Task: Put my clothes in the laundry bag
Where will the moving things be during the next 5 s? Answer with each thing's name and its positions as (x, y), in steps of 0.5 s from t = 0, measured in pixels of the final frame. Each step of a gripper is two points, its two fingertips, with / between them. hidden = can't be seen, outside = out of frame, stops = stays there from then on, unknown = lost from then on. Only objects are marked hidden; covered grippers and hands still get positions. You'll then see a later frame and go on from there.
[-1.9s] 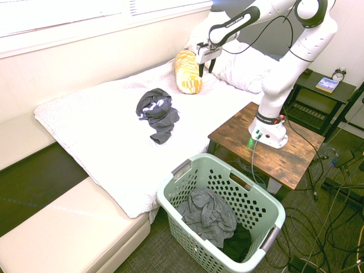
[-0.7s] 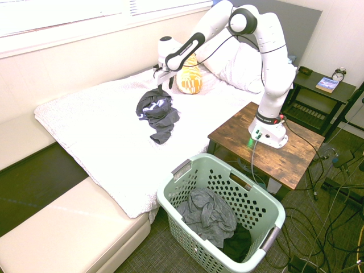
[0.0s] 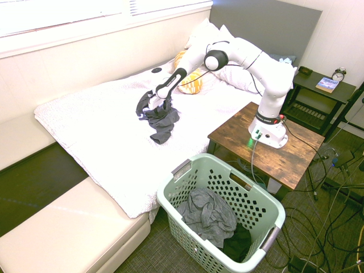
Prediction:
dark gray long-sleeve shirt: (158, 114) (158, 114) (158, 114) (158, 114) (158, 114) (158, 114) (155, 114) (153, 119) (162, 135) (179, 158) (183, 172)
robot gripper: (158, 116)/(167, 110) (158, 119)/(166, 112) (158, 118)/(165, 113) (159, 117)/(163, 114) (159, 116)/(161, 114) (153, 106)/(155, 105) (144, 91)/(146, 90) (148, 94)/(150, 93) (169, 121)/(170, 119) (199, 160)/(200, 156) (215, 182)/(215, 169)

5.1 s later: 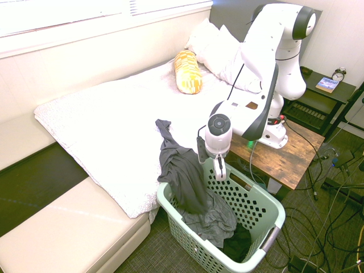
dark gray long-sleeve shirt: (182, 173) (182, 174) (181, 175) (181, 175) (181, 175) (182, 176) (182, 176) (182, 177) (181, 179) (186, 182) (195, 187)
robot gripper: (216, 183)/(215, 168) (198, 175)/(198, 160) (174, 158)/(180, 141) (168, 149)/(175, 139) (168, 154)/(177, 146) (168, 160)/(178, 153) (169, 160)/(176, 155) (170, 158)/(175, 154) (171, 155)/(174, 153) (183, 162)/(184, 160) (201, 175)/(201, 172)

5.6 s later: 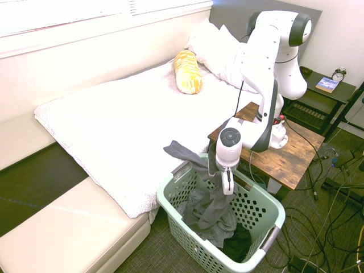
dark gray long-sleeve shirt: (205, 192) (207, 204) (209, 210) (209, 210) (209, 210) (209, 210) (209, 210) (209, 210) (209, 210) (209, 211) (210, 215)
robot gripper: (222, 191)/(222, 187) (223, 196)/(222, 184) (207, 187)/(209, 171) (181, 162)/(188, 150) (178, 153)/(185, 144) (180, 157)/(186, 149) (181, 160)/(187, 153) (181, 162)/(185, 157) (181, 160)/(183, 157) (183, 160)/(185, 158) (198, 177)/(199, 174)

